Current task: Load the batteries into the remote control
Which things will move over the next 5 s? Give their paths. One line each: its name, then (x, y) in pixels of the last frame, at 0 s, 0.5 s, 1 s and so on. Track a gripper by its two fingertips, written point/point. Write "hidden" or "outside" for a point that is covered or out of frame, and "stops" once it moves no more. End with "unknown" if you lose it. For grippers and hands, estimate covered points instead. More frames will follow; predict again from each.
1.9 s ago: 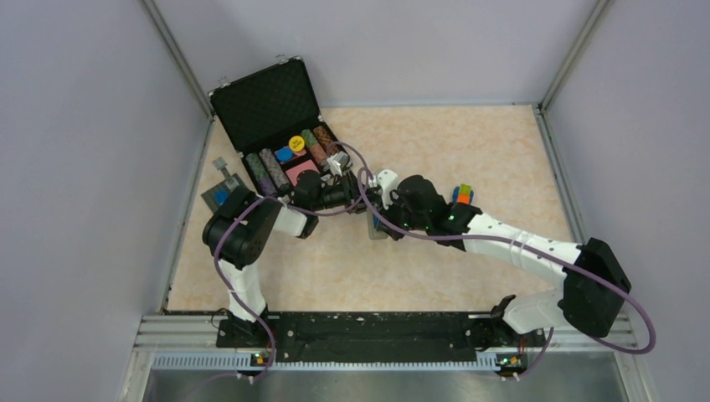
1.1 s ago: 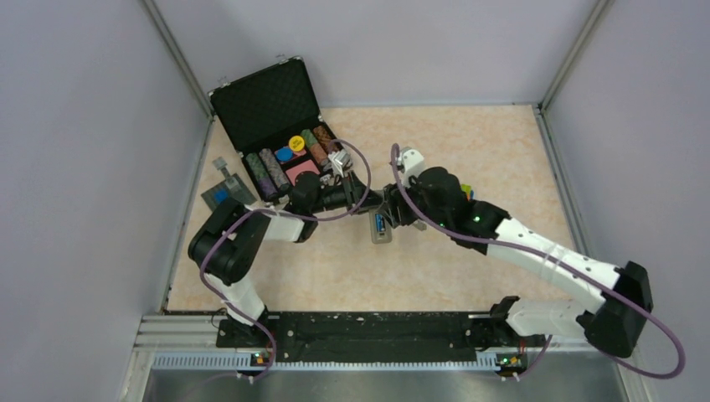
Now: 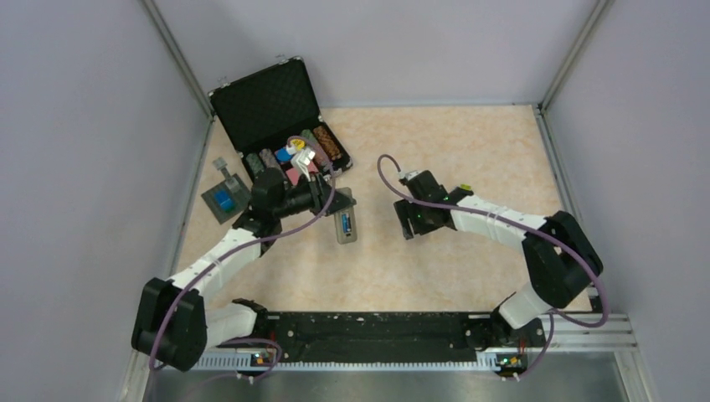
grey remote control: (345, 215) (337, 216) (329, 216) (324, 215) (317, 210) (312, 207) (311, 207) (311, 208) (312, 208) (312, 207) (315, 199)
robot's left gripper: (351, 199)/(355, 200) (330, 195)/(333, 194) (330, 195)/(332, 194) (329, 195)/(332, 195) (318, 189)/(321, 188) (313, 187)/(315, 185) (312, 187)/(315, 185) (312, 187)/(315, 185) (313, 189)/(315, 188) (312, 188)/(314, 186) (311, 184)/(312, 181)
robot's right gripper: (406, 233)/(426, 226) (413, 231)/(426, 225) (402, 229)/(413, 230) (401, 226)/(410, 222) (403, 230)/(408, 220) (404, 231)/(407, 224) (405, 233)/(408, 227) (406, 233)/(409, 225) (409, 234)/(409, 232) (406, 222)/(406, 222) (378, 186)/(378, 185)

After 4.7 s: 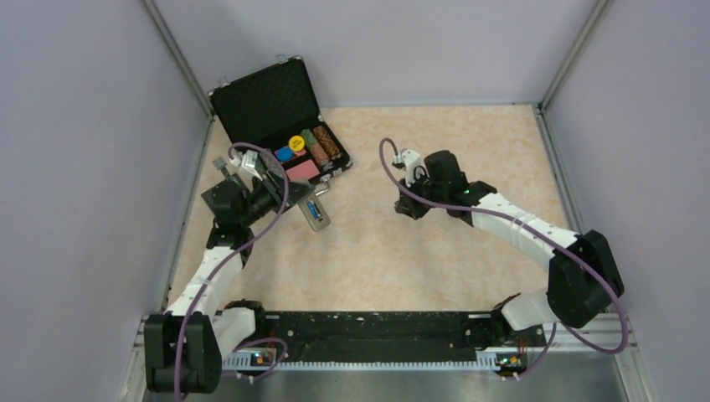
grey remote control: (311, 207) (320, 193) (329, 179) (325, 175) (325, 176) (327, 182) (327, 184) stops
robot's left gripper: (311, 188)/(313, 186) (314, 177)/(314, 173) (320, 160)/(320, 156) (313, 158)/(312, 153) (318, 160)/(317, 155) (318, 165)/(317, 160) (318, 169)/(318, 164) stops
robot's right gripper: (397, 209)/(397, 209) (373, 154)/(374, 154) (350, 152)/(350, 152) (337, 162)/(337, 162) (325, 167)/(325, 167) (319, 165)/(319, 165) (316, 164)/(316, 165) (316, 164)/(316, 164) (316, 165)/(316, 165) (316, 167)/(316, 167) (321, 176)/(321, 177)

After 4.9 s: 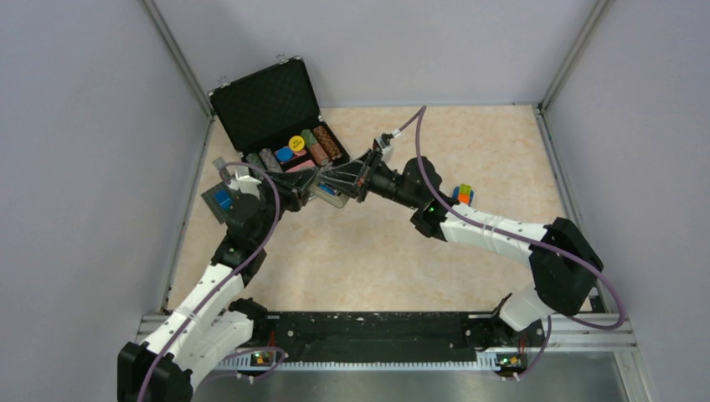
grey remote control: (326, 189) (324, 187) (323, 189) (324, 197) (327, 207) (332, 215) (338, 211) stops
robot's left gripper: (317, 173)/(316, 168) (316, 173)/(315, 168) (315, 170)/(315, 165) (314, 173)/(315, 169) (321, 193)/(323, 189) (329, 199)/(332, 195) (337, 195)/(341, 192) (334, 195)/(337, 192) stops
robot's right gripper: (319, 174)/(319, 175) (326, 184)/(326, 184) (330, 199)/(330, 199) (340, 199)/(340, 200) (398, 191)/(408, 196) (477, 191)/(498, 203) (531, 223)/(541, 238) (542, 244)/(552, 259) (540, 247)/(547, 257) (539, 251)/(542, 255) (539, 247)/(539, 248)

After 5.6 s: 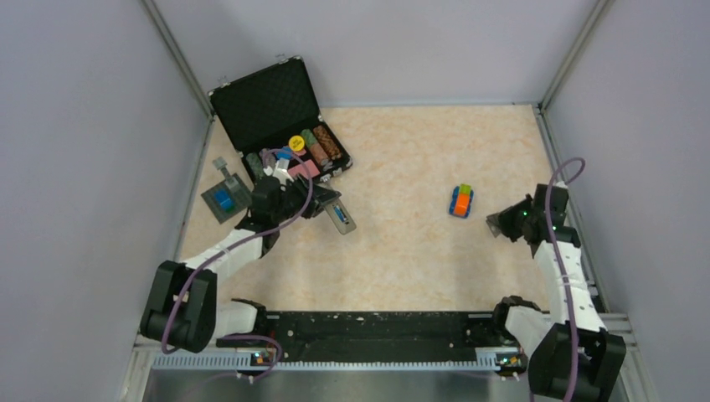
grey remote control: (338, 212) (347, 225) (345, 234) (335, 240) (328, 248) stops
grey battery cover: (494, 224) (456, 209) (427, 200) (415, 192) (400, 188) (386, 162) (385, 123) (385, 100) (382, 97) (384, 97) (383, 103)
robot's left gripper: (336, 197)/(339, 193) (345, 208)/(347, 203) (337, 225)/(342, 216) (319, 240)/(329, 217) (295, 266)/(309, 240) (296, 218)/(318, 202) (350, 145)/(357, 132) (363, 102)/(345, 92) (382, 98)/(362, 87) (387, 99)/(369, 90) (382, 96)/(377, 93)
robot's right gripper: (490, 218)/(490, 218) (451, 193)/(451, 194) (422, 192)/(422, 193) (411, 183)/(411, 183) (395, 179)/(395, 179) (383, 158)/(383, 159) (384, 116)/(384, 116) (396, 92)/(395, 92) (391, 93)/(391, 93) (395, 94)/(394, 94) (393, 99)/(393, 99)

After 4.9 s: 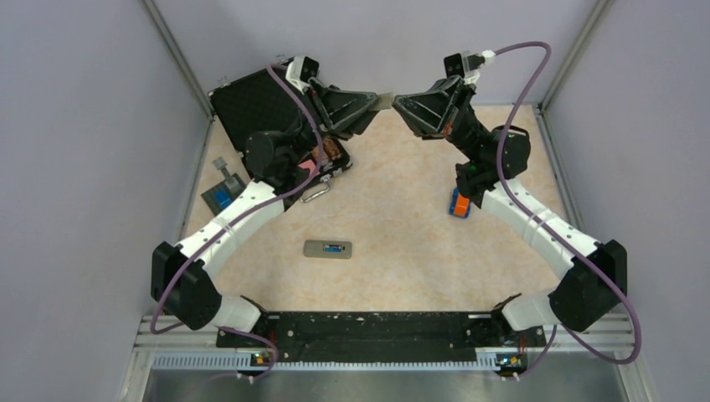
grey battery cover: (384, 101) (381, 114) (377, 131) (373, 152) (368, 168) (365, 169) (361, 181) (353, 206) (346, 230) (337, 245) (335, 248)
robot's left gripper: (384, 97)/(376, 93) (376, 95)/(376, 95) (366, 131)/(366, 131) (365, 160)/(365, 160) (364, 163)/(364, 163) (361, 162)/(361, 162) (357, 177)/(363, 173) (343, 187)/(359, 179) (297, 230)/(315, 214) (296, 259)/(313, 246) (303, 260)/(315, 250)
robot's right gripper: (393, 98)/(393, 98) (395, 100)/(388, 102) (384, 130)/(387, 132) (369, 160)/(376, 162) (370, 167)/(372, 167) (368, 166)/(369, 167) (365, 178)/(367, 178) (364, 185)/(365, 186) (356, 219)/(358, 220) (344, 251)/(346, 251) (340, 244)/(342, 244)

